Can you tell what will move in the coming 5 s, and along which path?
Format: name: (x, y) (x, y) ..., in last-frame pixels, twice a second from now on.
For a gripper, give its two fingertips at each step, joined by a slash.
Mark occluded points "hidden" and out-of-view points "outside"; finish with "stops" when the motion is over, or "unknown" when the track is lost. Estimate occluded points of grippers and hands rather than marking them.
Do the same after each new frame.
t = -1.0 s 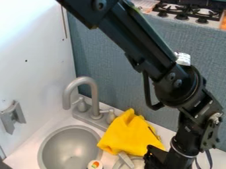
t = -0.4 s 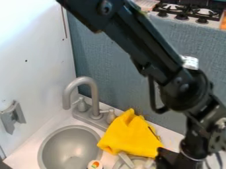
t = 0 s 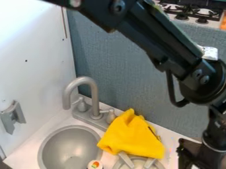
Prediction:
blue cup: hidden hidden hidden hidden hidden hidden hidden (160, 168) (151, 168) (143, 167) (141, 166)
black robot gripper: outside outside outside outside outside outside outside (144, 168)/(151, 168) (136, 166)/(143, 168) (128, 165)/(136, 167) (122, 162)/(135, 166)

